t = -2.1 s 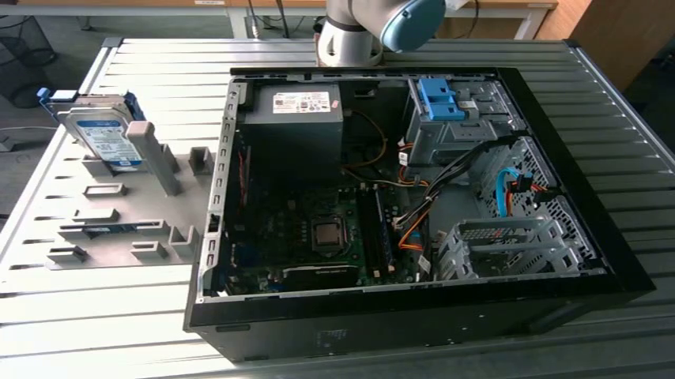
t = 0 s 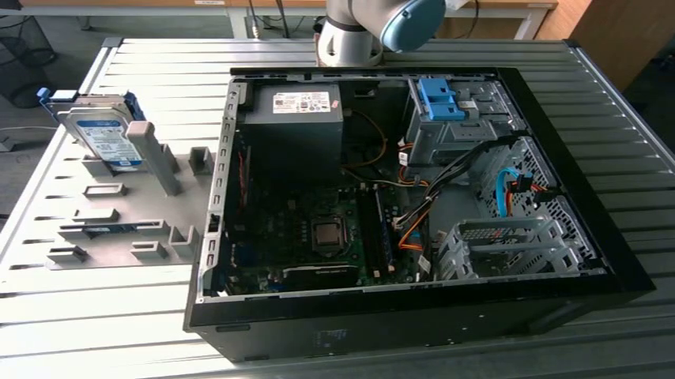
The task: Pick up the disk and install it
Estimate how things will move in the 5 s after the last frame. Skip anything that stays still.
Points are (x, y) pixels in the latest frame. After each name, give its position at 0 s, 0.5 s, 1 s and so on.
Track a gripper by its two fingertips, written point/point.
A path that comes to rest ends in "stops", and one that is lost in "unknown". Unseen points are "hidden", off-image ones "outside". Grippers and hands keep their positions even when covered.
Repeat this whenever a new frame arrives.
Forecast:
black robot gripper: outside outside outside (1, 37)/(24, 14) (6, 47)/(30, 22) (10, 54)/(33, 28) (14, 59)/(36, 33) (18, 64)/(39, 38) (23, 69)/(42, 43) (27, 74)/(46, 48) (32, 79)/(49, 52)

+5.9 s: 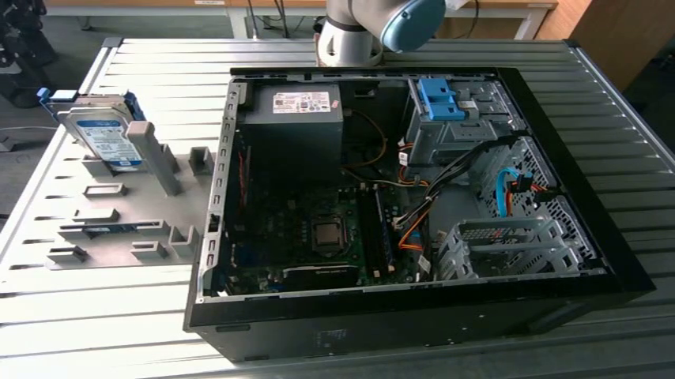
black robot gripper: (41, 89)/(55, 60) (44, 92)/(57, 62) (46, 94)/(59, 64) (49, 96)/(62, 66) (52, 100)/(65, 69) (55, 105)/(69, 72) (59, 109)/(72, 76) (62, 113)/(75, 80) (64, 116)/(76, 83) (65, 118)/(78, 86) (67, 120)/(80, 88)

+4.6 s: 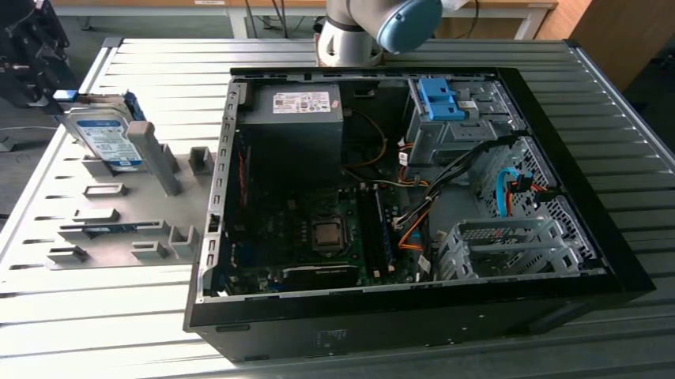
black robot gripper: (65, 118)/(78, 86) (68, 120)/(80, 89) (70, 123)/(82, 91) (72, 125)/(84, 94) (74, 127)/(85, 96) (75, 128)/(86, 98) (76, 128)/(86, 99) (76, 128)/(86, 99) (77, 128)/(86, 102) stops

